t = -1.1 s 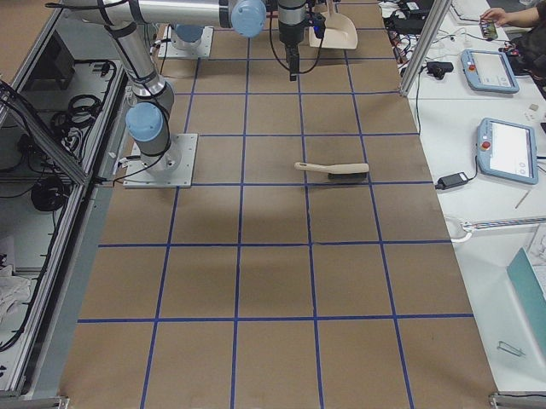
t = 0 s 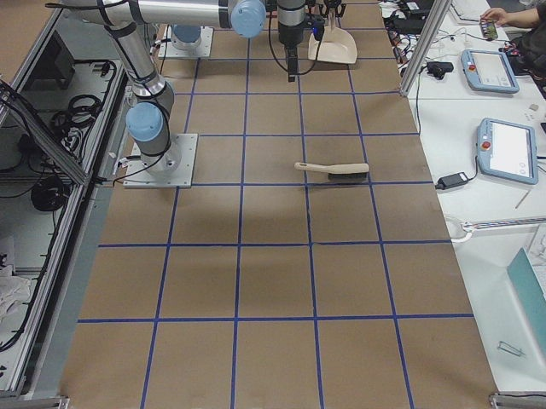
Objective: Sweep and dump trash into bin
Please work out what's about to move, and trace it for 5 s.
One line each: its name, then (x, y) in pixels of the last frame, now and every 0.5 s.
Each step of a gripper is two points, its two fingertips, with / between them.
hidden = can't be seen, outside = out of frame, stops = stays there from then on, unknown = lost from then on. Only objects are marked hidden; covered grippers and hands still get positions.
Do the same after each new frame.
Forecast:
robot's left gripper: (332, 26)/(330, 26) (330, 29)/(328, 29) (329, 30)/(327, 30) (329, 30)/(327, 30) (333, 30)/(321, 29) (334, 22)/(320, 23) (331, 4)/(317, 7) outside outside outside outside

